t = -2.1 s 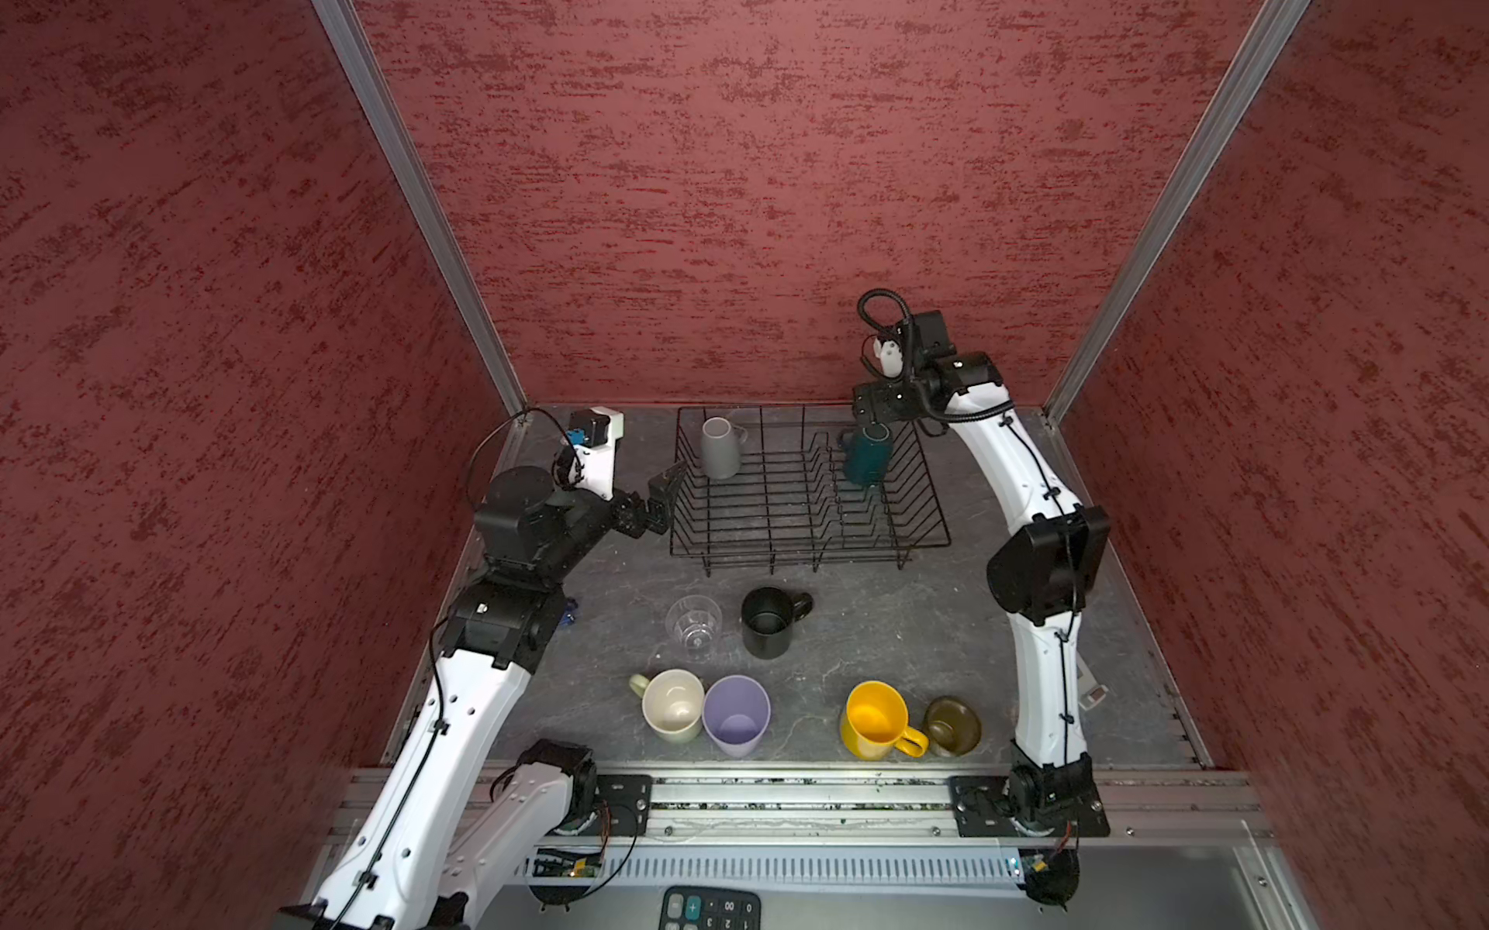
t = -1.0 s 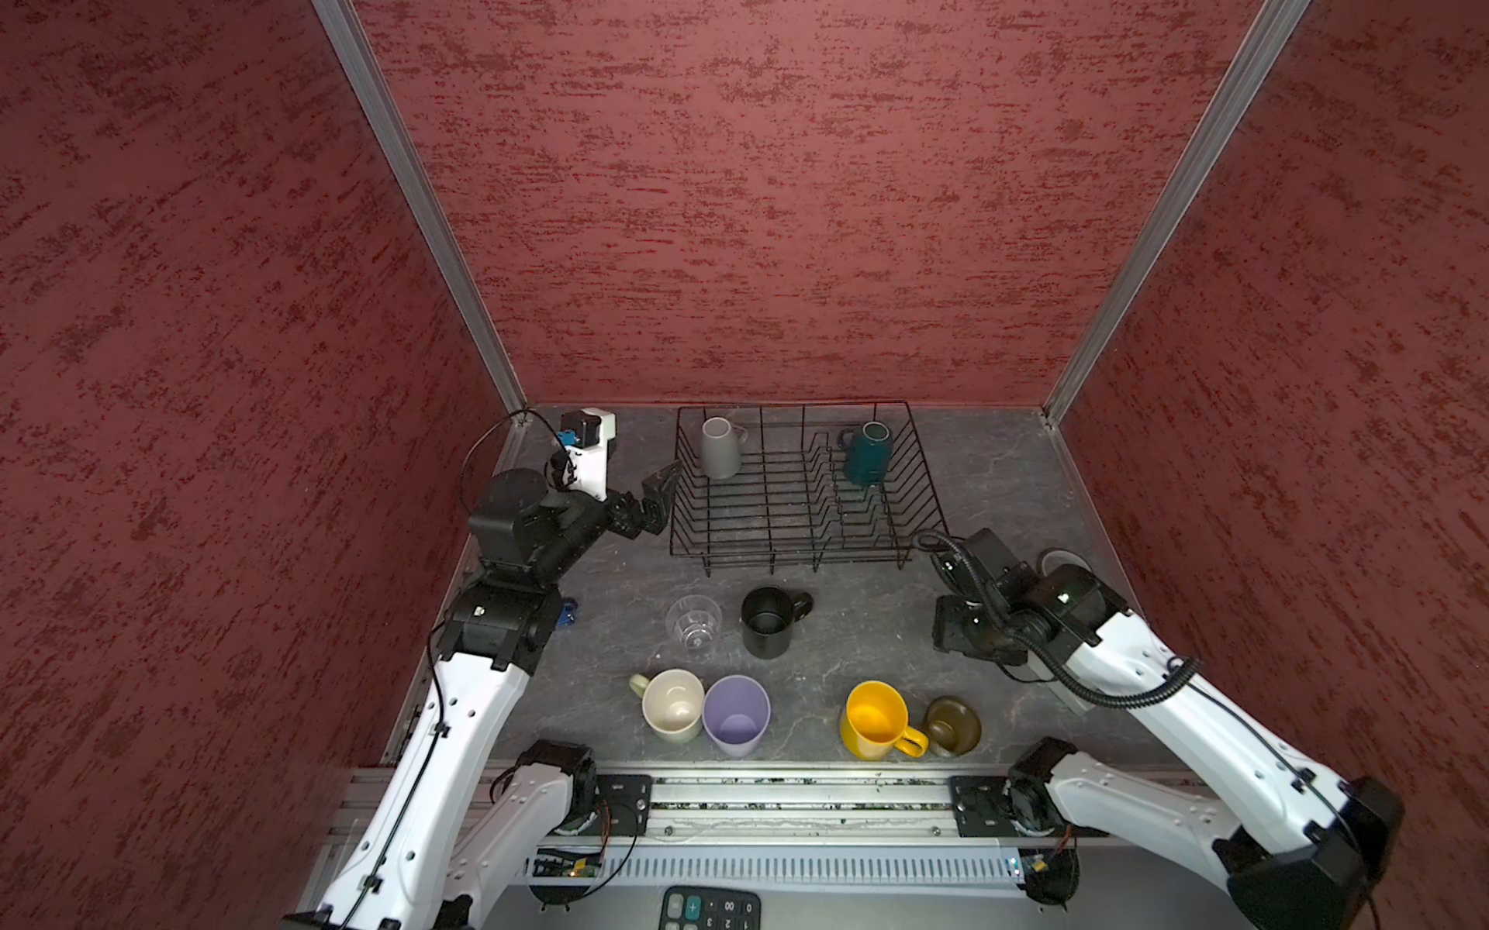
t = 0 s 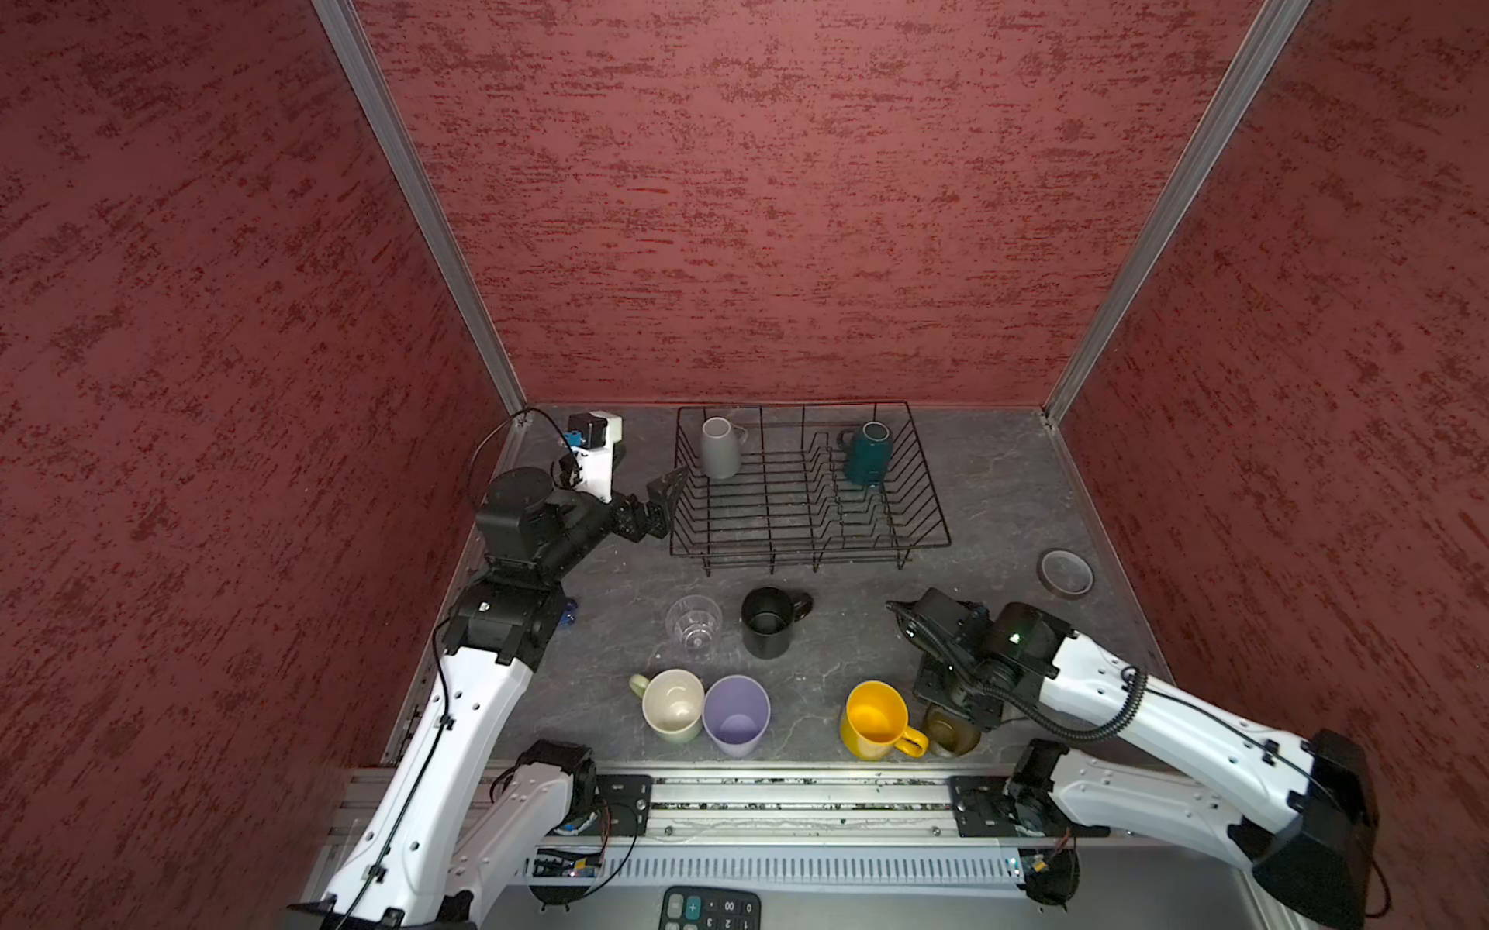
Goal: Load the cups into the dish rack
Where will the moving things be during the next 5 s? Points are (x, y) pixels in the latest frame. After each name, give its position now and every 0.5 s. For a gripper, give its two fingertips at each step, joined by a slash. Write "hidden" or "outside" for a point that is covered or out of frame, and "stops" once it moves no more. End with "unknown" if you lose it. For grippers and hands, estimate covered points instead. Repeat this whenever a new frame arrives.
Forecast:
amber glass cup: (952, 725) (952, 722) hidden hidden hidden hidden (821, 474) (803, 478) (789, 482) stops
robot's left gripper: (627, 448)/(685, 470) (626, 448)/(685, 471) (626, 448)/(685, 471) (623, 447)/(682, 469) (650, 437)/(700, 464) (734, 472)/(758, 525) (762, 467)/(780, 528) (774, 454)/(791, 514) (783, 456)/(795, 512) stops
robot's right gripper: (919, 696)/(956, 712) (914, 698)/(942, 711) (926, 682)/(933, 684) (943, 609)/(946, 610) (900, 474)/(903, 474) (852, 449)/(854, 450) (832, 464)/(832, 464) (812, 475)/(813, 475) (797, 479)/(798, 480) stops

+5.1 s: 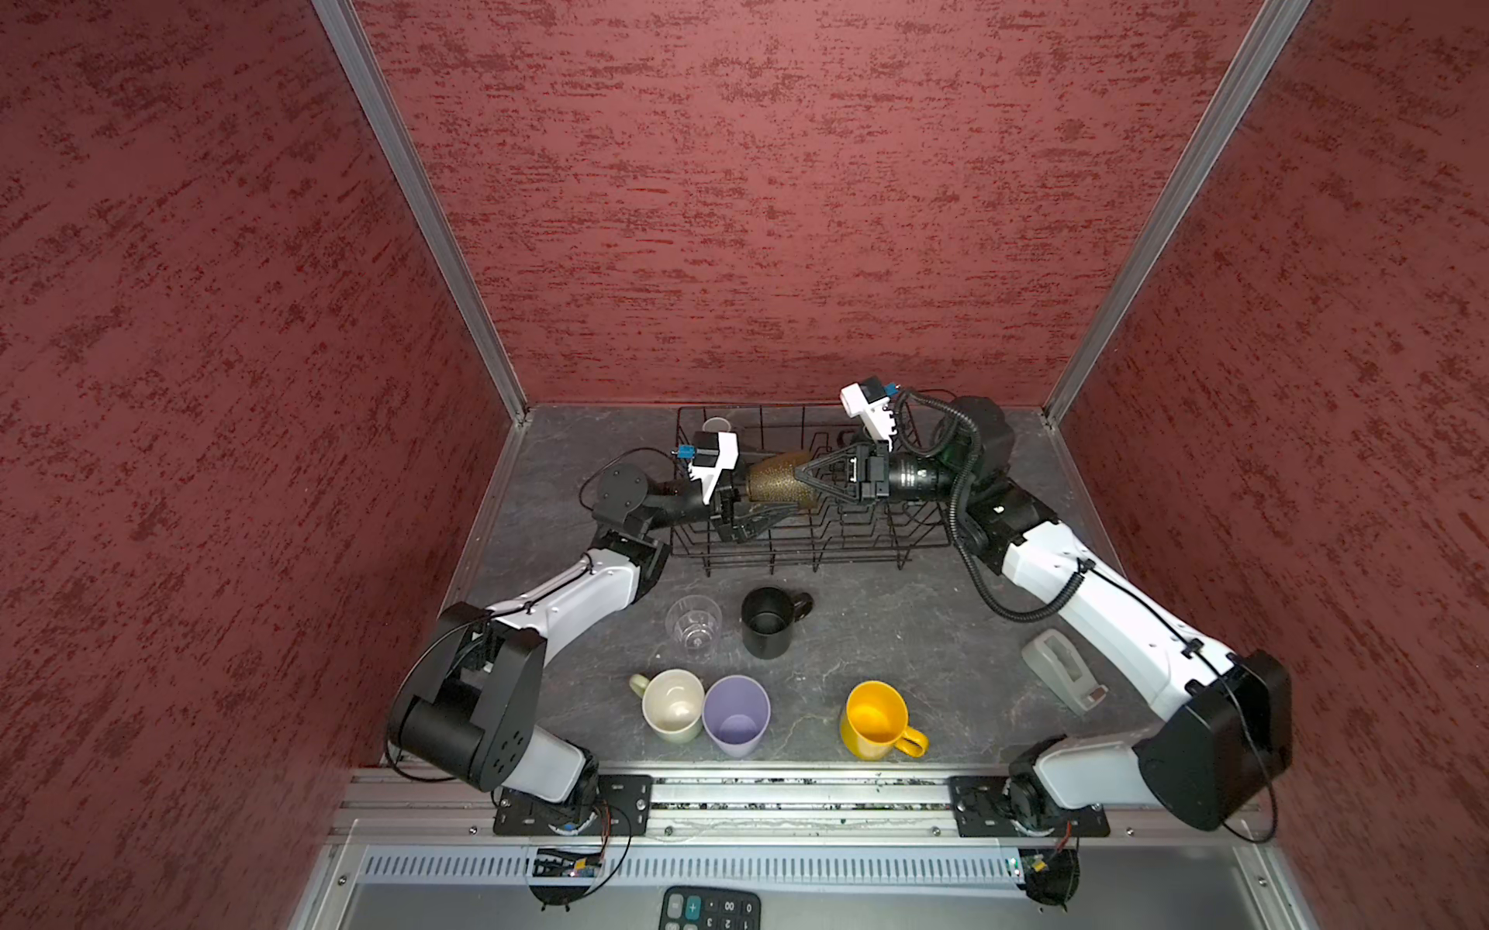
amber glass cup: (782, 481) (781, 446) (790, 419) (809, 423) (822, 440) (828, 456) (826, 466) (824, 475) (824, 477) (824, 479) (799, 485)
robot's left gripper: (790, 460)/(797, 504) (782, 436)/(798, 471) (779, 396)/(805, 415) (798, 410)/(830, 417) (795, 444)/(828, 448) (811, 455)/(844, 462) (809, 464)/(843, 473) (808, 472)/(843, 483) (806, 471)/(852, 488) (812, 465)/(854, 479) (811, 448)/(854, 460)
robot's right gripper: (794, 473)/(794, 473) (812, 456)/(818, 465) (912, 418)/(943, 437) (919, 441)/(963, 458) (919, 456)/(964, 471) (915, 466)/(957, 483) stops

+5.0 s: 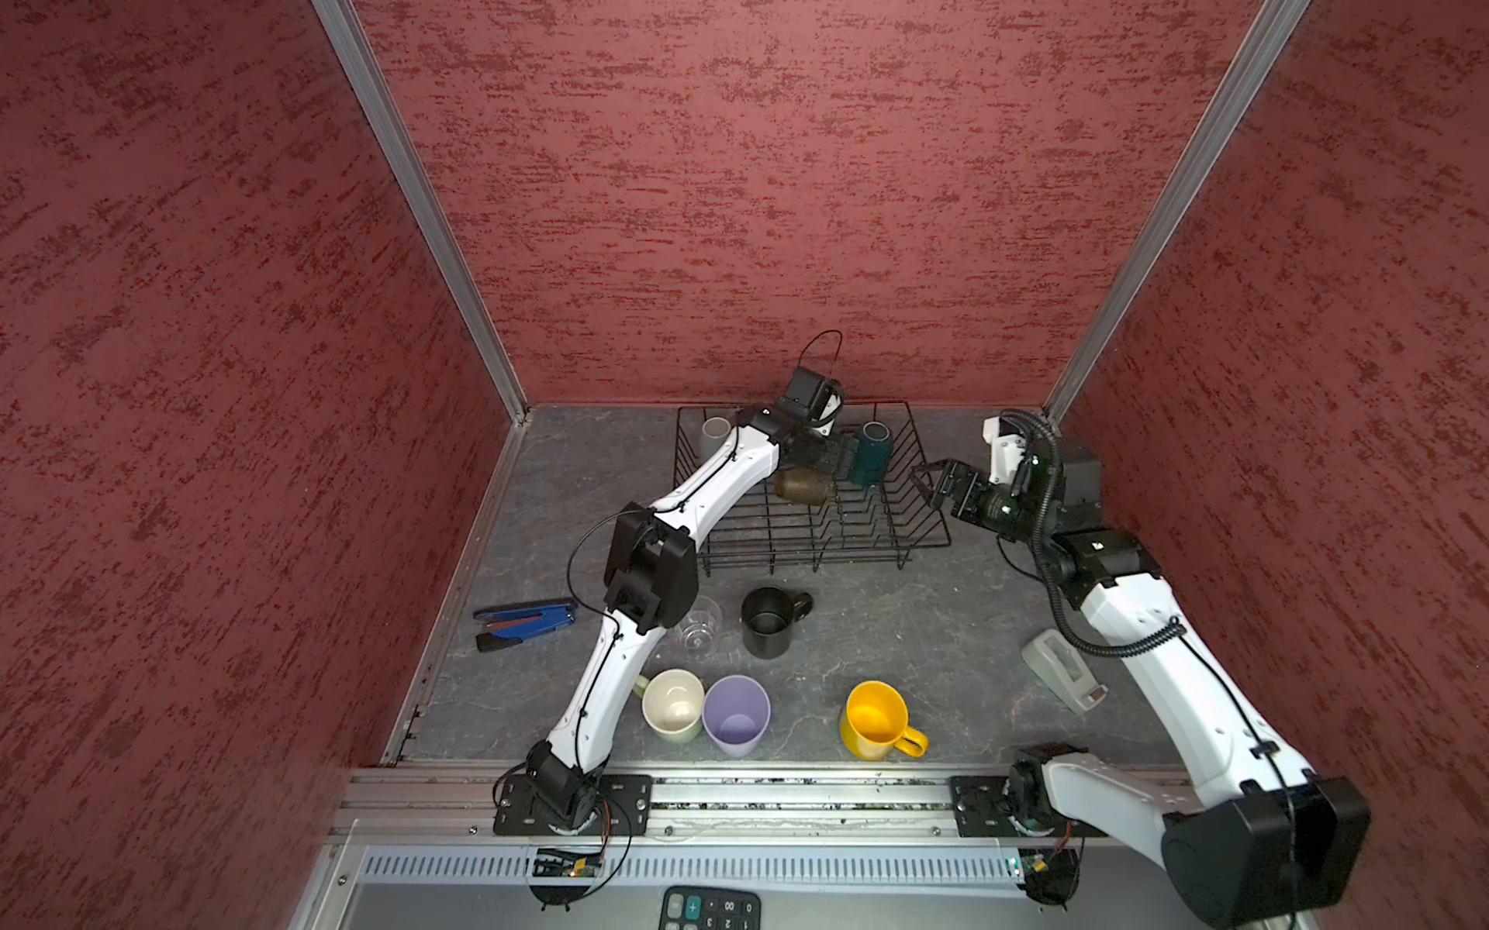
amber glass cup: (805, 484) (722, 505) (716, 505) (715, 503) (714, 501) (714, 500) (714, 500) (719, 496) (724, 490) (728, 468) (744, 440)
robot's left gripper: (811, 450)/(855, 462) (773, 432)/(817, 440) (723, 471)/(766, 483) (713, 485)/(755, 503) (703, 497)/(742, 513) (695, 490)/(740, 505) (689, 490)/(736, 500) (698, 491)/(739, 497) (704, 495)/(739, 496) (712, 497)/(745, 489) (737, 457)/(761, 437)
robot's right gripper: (912, 472)/(953, 488) (912, 473)/(954, 488) (910, 479)/(952, 494) (910, 480)/(952, 495) (908, 481)/(950, 496) (906, 482)/(948, 497) (905, 482)/(947, 498) (905, 482)/(947, 498) (905, 483)/(947, 498) (902, 485)/(944, 500) (871, 491)/(906, 497)

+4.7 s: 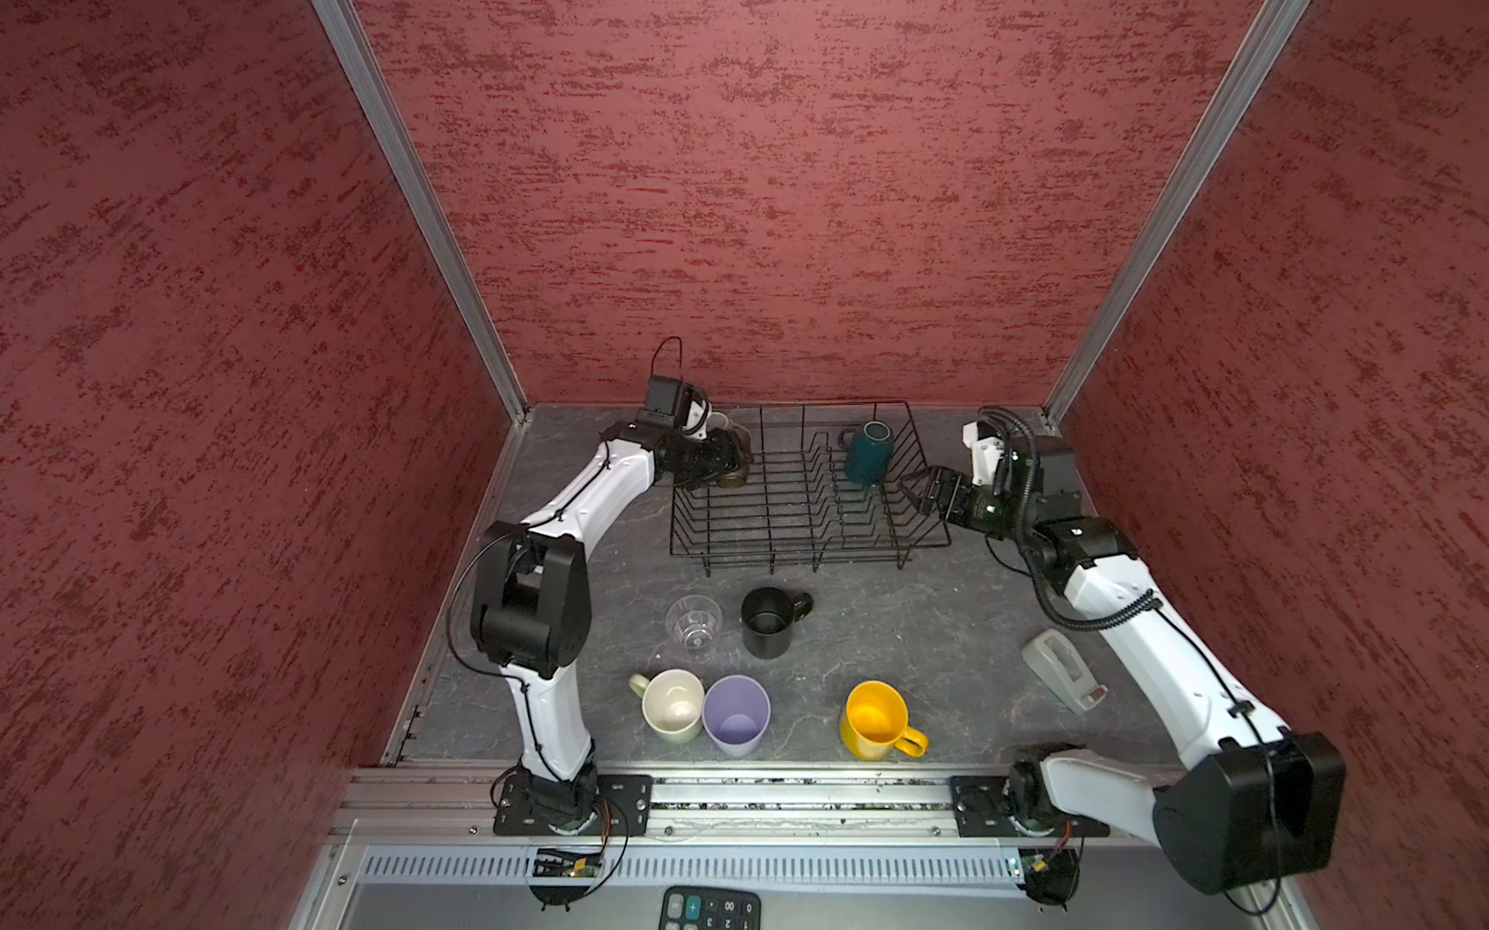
amber glass cup: (731, 458) (768, 435) (793, 430) (799, 431) (805, 432) (810, 435) (816, 439) (822, 442) (824, 443) (824, 442) (833, 450)
robot's left gripper: (722, 473)/(751, 460) (769, 457)/(787, 434) (796, 445)/(810, 420) (804, 445)/(816, 419) (810, 451)/(822, 426) (814, 451)/(825, 426) (816, 453)/(828, 428) (821, 461)/(833, 436) (820, 458)/(831, 433) stops
robot's right gripper: (898, 482)/(937, 495) (845, 500)/(881, 497) (814, 500)/(856, 478) (801, 495)/(846, 473) (793, 477)/(839, 456) (797, 471)/(834, 455) (798, 470)/(839, 453) (802, 460)/(839, 445) stops

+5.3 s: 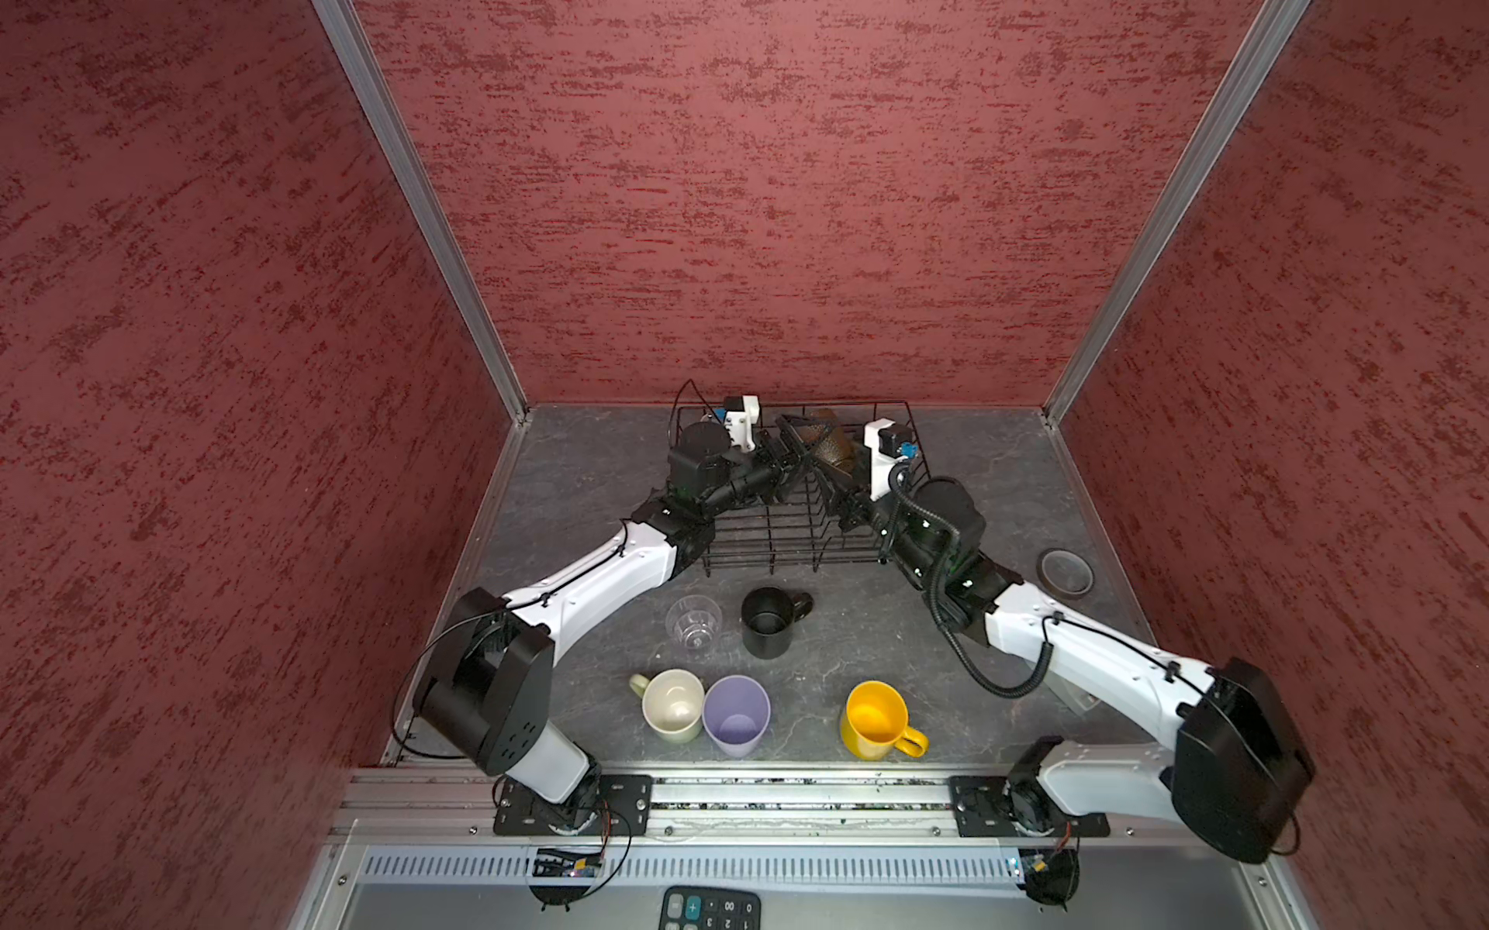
amber glass cup: (840, 456) (879, 398) (851, 412) (833, 422) (824, 432) (824, 450) stops
robot's left gripper: (813, 459)/(832, 425) (717, 426)/(770, 418) (618, 426)/(676, 429) (605, 434)/(667, 449) (594, 446)/(659, 455) stops
robot's right gripper: (816, 458)/(849, 445) (871, 414)/(910, 409) (844, 414)/(879, 407) (825, 413)/(857, 406) (824, 435)/(854, 426) (826, 454)/(855, 445) (820, 455)/(849, 446) (813, 445)/(847, 437) (817, 432)/(853, 425) (889, 536)/(928, 531) (904, 647)/(942, 644)

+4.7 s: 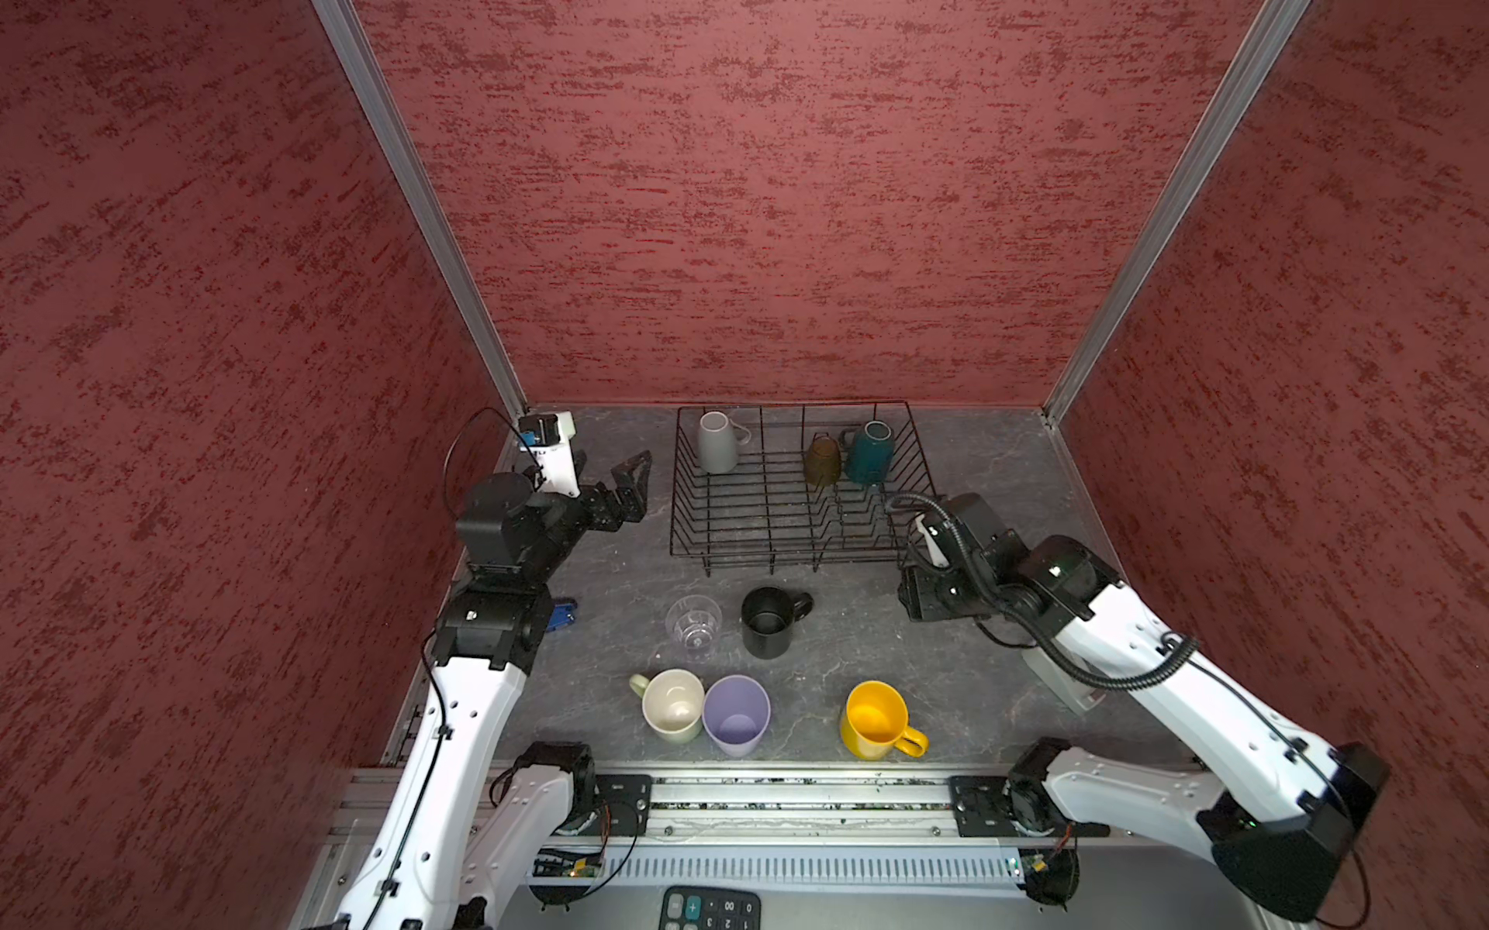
yellow mug: (877, 721) (877, 721) (877, 721) (877, 719) (872, 697) (879, 579) (856, 519) (835, 513) (821, 514) (812, 520) (805, 519)
robot's left gripper: (587, 453)/(648, 455) (588, 454)/(647, 455) (585, 454)/(644, 454) (587, 455)/(645, 454) (583, 457)/(641, 453) (605, 450)/(657, 453) (710, 471)/(743, 506) (751, 475)/(771, 518) (783, 481)/(793, 533) (808, 494)/(810, 546) (818, 491)/(817, 539)
robot's right gripper: (902, 594)/(941, 590) (901, 679)/(938, 675) (888, 709)/(920, 705) (884, 707)/(901, 705) (891, 690)/(896, 689) (904, 576)/(909, 576) (876, 514)/(880, 514) (846, 504)/(849, 503) (832, 507)/(833, 506) (820, 510)/(821, 508) (812, 508)/(813, 507)

